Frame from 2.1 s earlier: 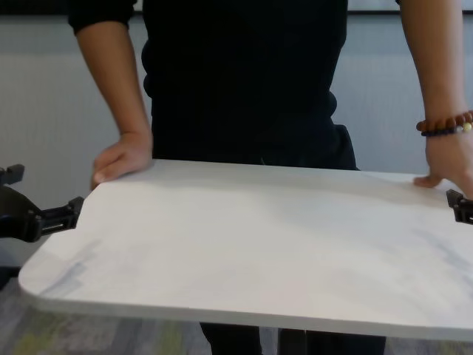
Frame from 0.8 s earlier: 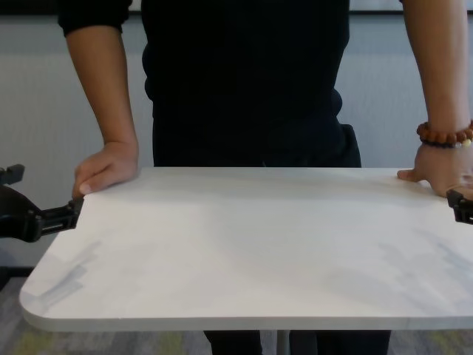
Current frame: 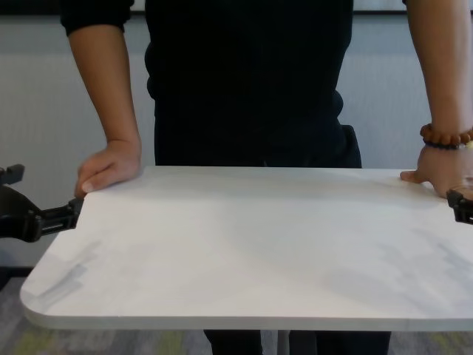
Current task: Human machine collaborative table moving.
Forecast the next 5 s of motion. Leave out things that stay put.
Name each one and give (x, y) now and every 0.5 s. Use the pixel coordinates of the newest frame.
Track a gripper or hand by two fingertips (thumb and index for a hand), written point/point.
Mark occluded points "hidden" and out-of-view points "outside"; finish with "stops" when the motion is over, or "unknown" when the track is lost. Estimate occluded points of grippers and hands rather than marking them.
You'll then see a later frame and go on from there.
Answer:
left gripper: (22, 172)/(81, 202) (22, 172)/(81, 202) (16, 158)/(75, 198) outside outside outside outside (70, 300)/(93, 354) (96, 285)/(119, 354) (117, 281)/(141, 352) (134, 268)/(158, 338)
hand on the left: (86, 188)/(79, 200) (86, 187)/(80, 199) (86, 186)/(81, 198) (90, 185)/(85, 196) (94, 183)/(89, 194) (95, 183)/(90, 194) (95, 183)/(89, 194) (95, 183)/(89, 194) (96, 181)/(91, 192) (95, 182)/(90, 192) (92, 183)/(88, 193)
hand on the right: (401, 175)/(471, 204) (402, 176)/(472, 204) (403, 175)/(472, 206) (406, 177)/(472, 208) (410, 180)/(472, 211) (411, 180)/(472, 211) (411, 179)/(472, 211) (411, 179)/(472, 211) (412, 180)/(472, 211) (411, 179)/(472, 211) (409, 178)/(472, 209)

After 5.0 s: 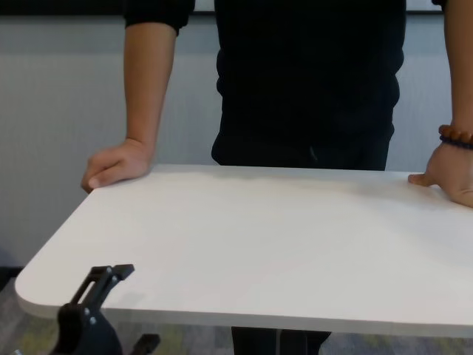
left gripper: (134, 268)/(158, 338) (125, 266)/(151, 335) (115, 266)/(143, 334) (117, 269)/(145, 337) (117, 269)/(145, 338) (119, 269)/(146, 337) (121, 270)/(148, 337) (120, 265)/(144, 333) stops
hand on the left: (92, 183)/(88, 193) (88, 186)/(85, 195) (88, 186)/(84, 196) (85, 188)/(81, 198) (79, 191)/(76, 201) (75, 193)/(71, 205) stops
hand on the right: (409, 178)/(472, 209) (404, 176)/(472, 207) (403, 175)/(472, 206) (399, 174)/(472, 204) (393, 173)/(472, 201) (392, 171)/(472, 196) (400, 176)/(472, 193) stops

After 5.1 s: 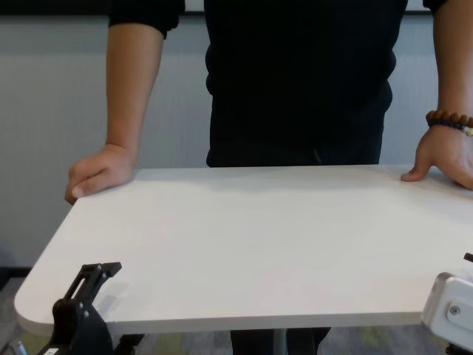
white table: (261, 248) (261, 248) (261, 248) (261, 248) (261, 248) (261, 248) (263, 243) (265, 239) (269, 230) (273, 214) (282, 204)
left gripper: (121, 266)/(146, 333) (124, 274)/(141, 327) (127, 283)/(137, 321) (128, 286)/(136, 320) (129, 287)/(136, 319) (129, 288)/(135, 319) (131, 282)/(137, 312) (132, 276)/(139, 306) (137, 262)/(143, 292) (146, 238)/(152, 266) (162, 229)/(167, 256)
right gripper: (465, 256)/(448, 325) (462, 262)/(449, 318) (458, 267)/(449, 311) (457, 269)/(450, 309) (457, 270)/(450, 308) (456, 271)/(450, 307) (455, 268)/(450, 303) (455, 265)/(449, 298) (452, 255)/(446, 288) (446, 237)/(441, 268) (439, 230)/(435, 260)
hand on the left: (76, 193)/(72, 204) (76, 193)/(72, 204) (76, 193)/(72, 204) (76, 192)/(72, 204) (75, 191)/(72, 204) (75, 190)/(72, 204) (81, 180)/(85, 190) (88, 170)/(98, 176) (94, 159)/(109, 163) (99, 147)/(118, 152) (110, 138)/(129, 143)
hand on the right: (402, 177)/(472, 192) (403, 178)/(472, 191) (403, 178)/(472, 190) (412, 179)/(472, 190) (423, 180)/(472, 190) (434, 180)/(472, 189) (436, 180)/(472, 189) (437, 180)/(472, 189) (440, 177)/(472, 186) (443, 170)/(472, 178) (453, 163)/(466, 171)

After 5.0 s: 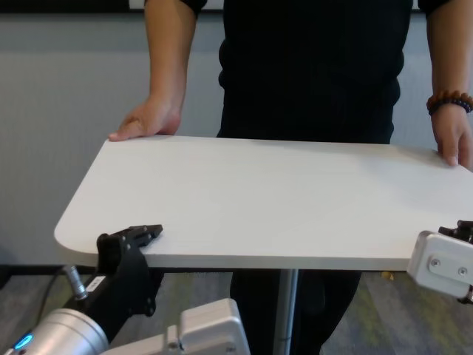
white table: (282, 204) (288, 199) (291, 196) (289, 196) (284, 196) (281, 195) (280, 195) (277, 192) (273, 189) (281, 190) (292, 186)
left gripper: (162, 229)/(167, 256) (172, 225)/(177, 252) (180, 224)/(184, 250) (181, 225)/(185, 250) (181, 225)/(185, 251) (181, 226)/(184, 251) (180, 226)/(184, 251) (178, 219)/(181, 245) (173, 209)/(177, 235) (173, 211)/(177, 237) (181, 207)/(185, 231)
right gripper: (439, 230)/(435, 260) (432, 224)/(429, 253) (427, 217)/(424, 246) (421, 214)/(418, 243) (414, 213)/(412, 241) (411, 212)/(409, 240) (410, 212)/(408, 240) (409, 211)/(407, 239) (408, 209)/(406, 237) (410, 214)/(408, 241) (411, 213)/(409, 240)
hand on the left: (110, 138)/(129, 143) (117, 135)/(135, 141) (120, 137)/(138, 142) (115, 140)/(133, 145) (106, 140)/(125, 145) (102, 139)/(121, 145) (101, 140)/(120, 145) (99, 136)/(118, 142) (96, 130)/(115, 137) (113, 133)/(132, 139) (132, 132)/(150, 138)
hand on the right: (453, 163)/(466, 171) (455, 158)/(465, 164) (451, 154)/(461, 159) (439, 153)/(448, 158) (426, 153)/(435, 158) (416, 153)/(428, 157) (411, 154)/(426, 157) (408, 155)/(424, 158) (404, 156)/(420, 160) (416, 157)/(434, 162) (429, 155)/(448, 160)

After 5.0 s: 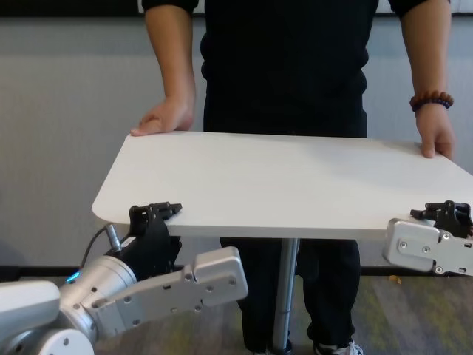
white table: (292, 186) (295, 183) (296, 186) (296, 186) (292, 187) (284, 187) (274, 188) (265, 190) (264, 197) stops
left gripper: (181, 207)/(185, 231) (182, 202)/(187, 226) (182, 206)/(187, 230) (183, 206)/(188, 230) (184, 206)/(189, 231) (184, 206)/(191, 239) (183, 205)/(195, 252) (185, 214)/(203, 275) (192, 236)/(226, 301) (199, 195)/(248, 244) (198, 184)/(254, 226)
right gripper: (411, 213)/(409, 240) (410, 212)/(408, 239) (408, 214)/(406, 240) (409, 213)/(406, 240) (408, 213)/(406, 241) (407, 209)/(403, 246) (407, 202)/(400, 254) (404, 203)/(395, 268) (380, 200)/(361, 271) (371, 141)/(326, 198) (353, 122)/(303, 175)
hand on the left: (132, 132)/(150, 138) (139, 130)/(156, 136) (140, 133)/(158, 139) (139, 133)/(157, 139) (136, 133)/(153, 139) (128, 134)/(146, 139) (118, 135)/(136, 140) (109, 138)/(127, 143) (111, 142)/(129, 147) (110, 143)/(128, 148) (108, 145)/(126, 149)
hand on the right: (429, 155)/(448, 160) (434, 156)/(453, 161) (435, 157)/(455, 162) (434, 156)/(454, 162) (431, 155)/(451, 161) (424, 154)/(443, 160) (414, 153)/(435, 159) (406, 154)/(428, 159) (411, 158)/(434, 163) (413, 160)/(435, 165) (411, 159)/(431, 163)

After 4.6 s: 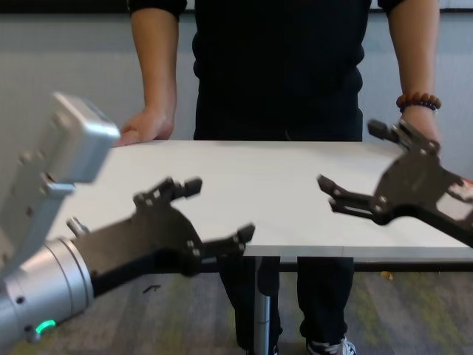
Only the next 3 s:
left gripper: (200, 184)/(252, 229) (198, 184)/(255, 225) (180, 171)/(241, 206) (139, 139)/(202, 166) (92, 90)/(159, 120) (96, 84)/(162, 118) (101, 88)/(167, 121)
right gripper: (370, 126)/(319, 180) (349, 120)/(298, 173) (338, 108)/(285, 162) (341, 88)/(282, 146) (334, 45)/(271, 115) (328, 40)/(266, 111) (328, 42)/(267, 112)
hand on the left: (109, 143)/(127, 148) (108, 146)/(125, 149) (108, 147)/(125, 150) (111, 146)/(126, 149) (126, 142)/(138, 147) (137, 131)/(153, 143) (221, 139)/(207, 145)
hand on the right: (412, 160)/(435, 166) (410, 158)/(430, 163) (407, 158)/(424, 161) (402, 158)/(420, 161) (402, 152)/(419, 156) (412, 146)/(427, 152) (418, 145)/(433, 152)

